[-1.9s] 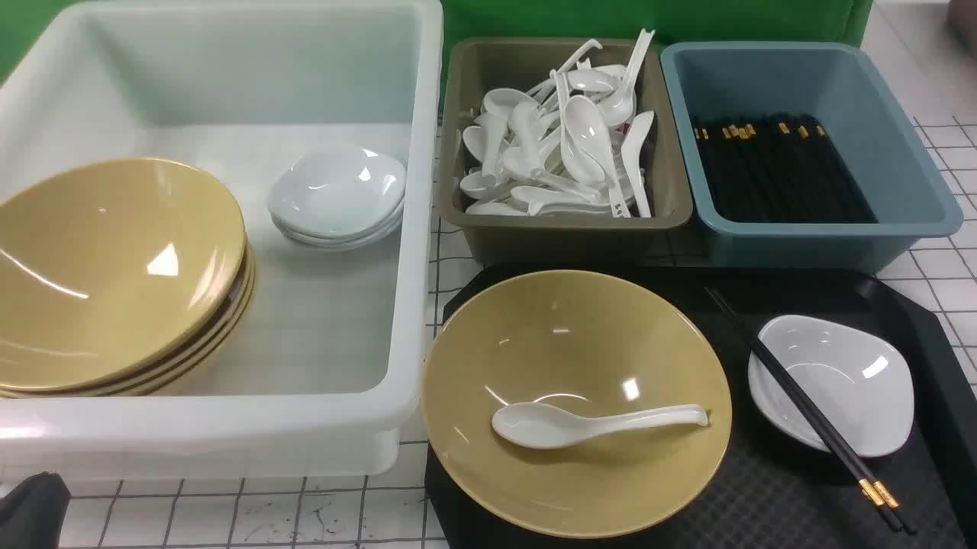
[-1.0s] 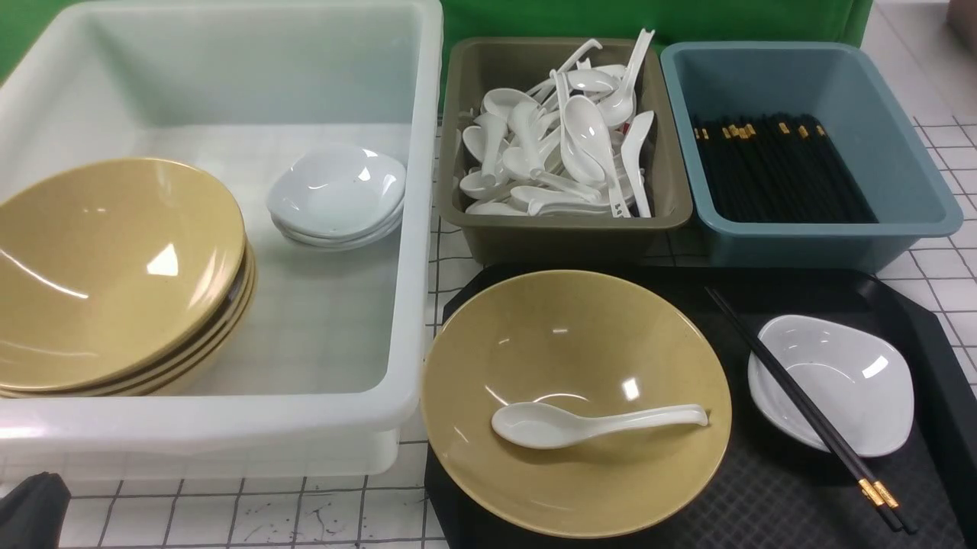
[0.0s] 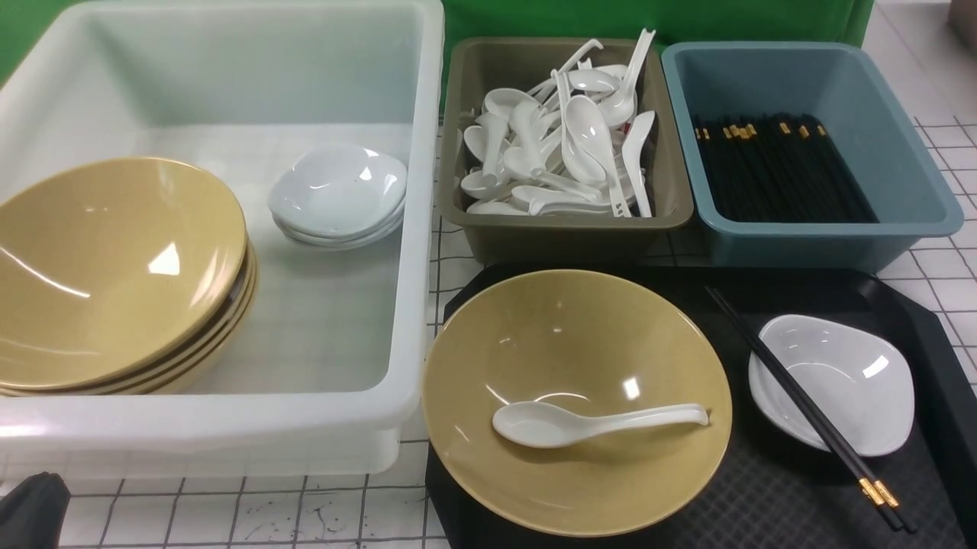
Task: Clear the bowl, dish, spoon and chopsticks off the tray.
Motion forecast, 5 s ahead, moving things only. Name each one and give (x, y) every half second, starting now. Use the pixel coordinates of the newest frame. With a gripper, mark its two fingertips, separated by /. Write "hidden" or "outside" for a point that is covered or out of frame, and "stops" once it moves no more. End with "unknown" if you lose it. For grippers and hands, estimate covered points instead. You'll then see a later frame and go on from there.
black chopsticks with gold bands: (809, 410) (809, 410) (809, 410) (809, 410) (809, 410) (809, 410) (809, 410) (812, 413) (844, 287) (796, 218) (769, 177)
robot's left gripper: (50, 494)/(50, 494) (40, 495)/(40, 495) (71, 453)/(71, 453) (73, 441)/(73, 441) (55, 314)/(55, 314) (324, 297)/(324, 297) (477, 334)/(477, 334) (481, 327)/(481, 327) (525, 243)/(525, 243) (634, 42)/(634, 42) (537, 99)/(537, 99)
robot's right gripper: outside outside outside outside outside (895, 372)/(915, 363) (780, 396)/(832, 373) (776, 404)/(803, 393) (811, 294)/(827, 286) (802, 31)/(819, 31) (757, 129)/(806, 123)

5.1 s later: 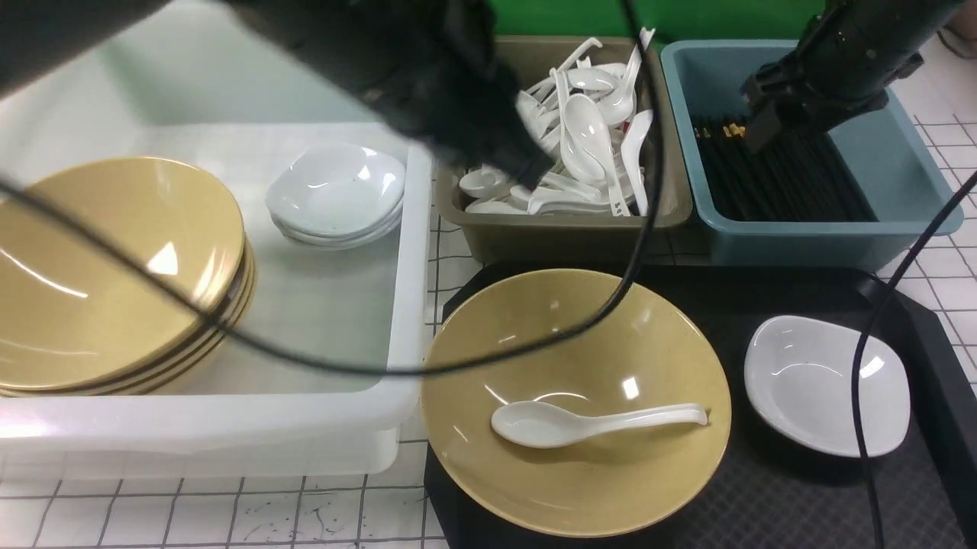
white soup spoon: (589, 424) (589, 424) (589, 424) (589, 382) (578, 286) (577, 186) (571, 144) stops
large tan bowl: (577, 403) (577, 403) (577, 403) (588, 404) (595, 407) (595, 407) (595, 407) (595, 407) (598, 383) (602, 343) (491, 292)
robot's left gripper: (496, 145)/(496, 145) (329, 367)/(329, 367) (284, 431)/(284, 431) (289, 417)/(289, 417) (274, 193)/(274, 193) (396, 141)/(396, 141) (498, 172)/(498, 172) (517, 243)/(527, 249) (509, 283)/(556, 311) (539, 323)/(544, 326) (423, 118)/(426, 119)
robot's right gripper: (745, 146)/(793, 135) (633, 333)/(653, 280) (626, 458)/(614, 399) (632, 447)/(629, 428) (592, 242)/(597, 222) (573, 81)/(600, 65) (654, 100)/(696, 67) (796, 224)/(799, 220) (823, 285)/(826, 281) (813, 270)/(817, 266) (713, 103)/(717, 97)

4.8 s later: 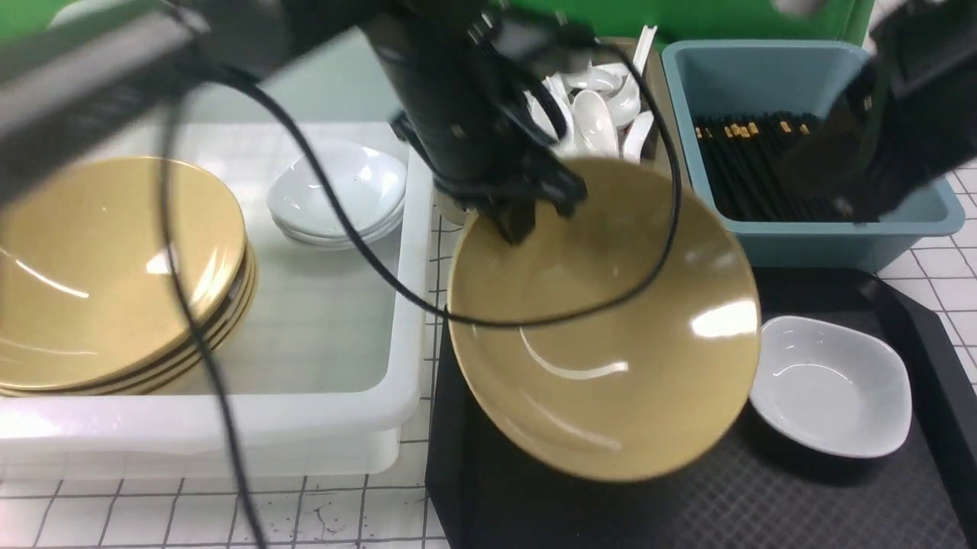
large tan bowl: (605, 319) (320, 253) (95, 213) (104, 256) stops
small white dish: (829, 387) (829, 387) (829, 387) (829, 387) (829, 387) (829, 387) (829, 387) (829, 389) (766, 266) (587, 77) (344, 92)
robot's left gripper: (515, 225)/(516, 225) (94, 75)/(97, 74) outside outside outside/(0, 89) (425, 210)/(493, 221) (658, 283)/(720, 305) (751, 339)/(812, 358) (783, 333)/(786, 334) outside (227, 70)/(229, 70)
robot's right gripper: (784, 176)/(788, 171) (611, 130)/(614, 122) (556, 184)/(558, 176) (554, 188)/(557, 181) (637, 196)/(640, 190) (869, 298)/(874, 293) outside outside outside (820, 213)/(824, 208) (497, 262)/(501, 255)

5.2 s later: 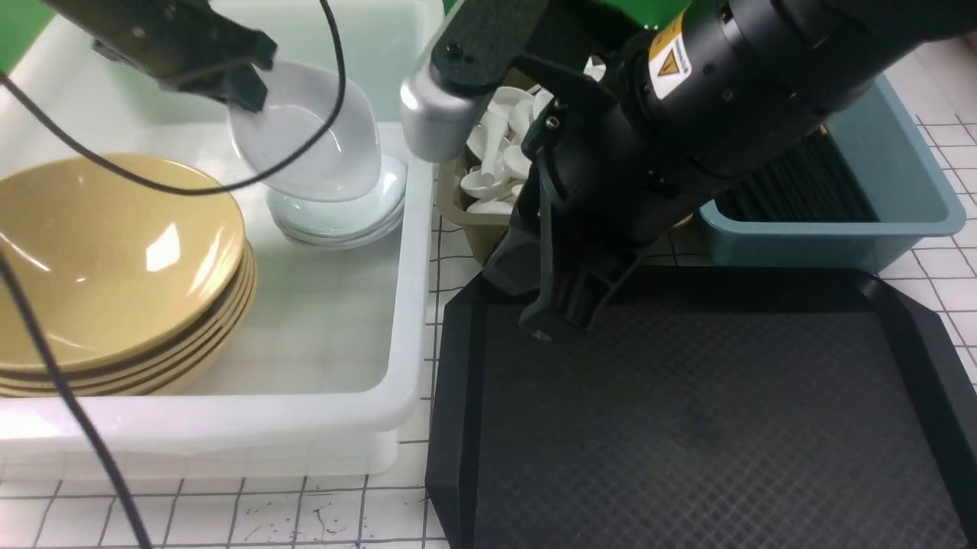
small white dish: (305, 131) (325, 172) (339, 184) stops
robot's left gripper: (261, 101)/(262, 101) (279, 146)/(302, 149) (183, 19)/(245, 33) (38, 35)/(39, 35) outside outside outside outside outside outside outside
robot's right gripper: (501, 280)/(504, 273) (525, 296)/(528, 287) (609, 271)/(614, 260) (747, 289)/(754, 277) (874, 332)/(884, 317) (929, 281)/(941, 264) (919, 304)/(931, 286) outside outside stops

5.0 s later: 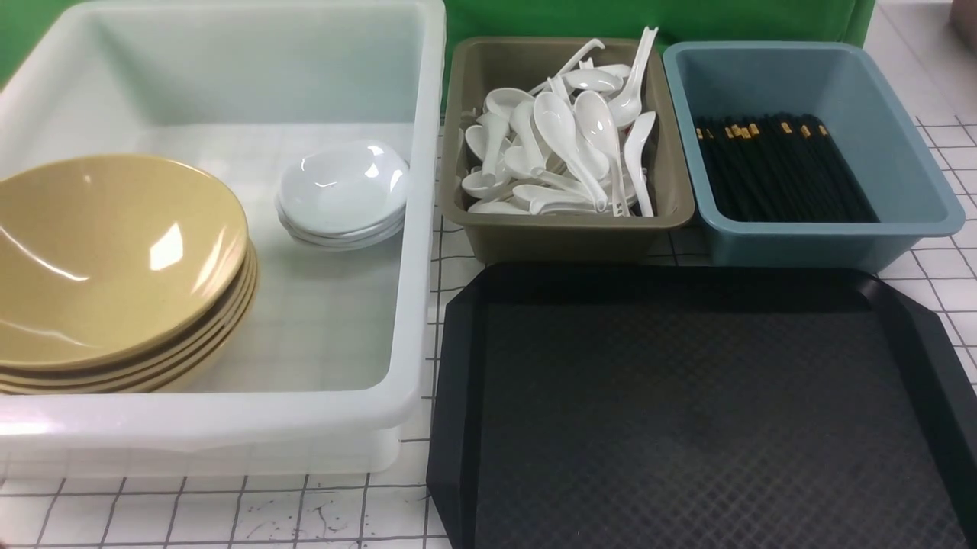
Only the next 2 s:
robot's left gripper: outside (55, 487)/(55, 487) (61, 495)/(61, 495) stops

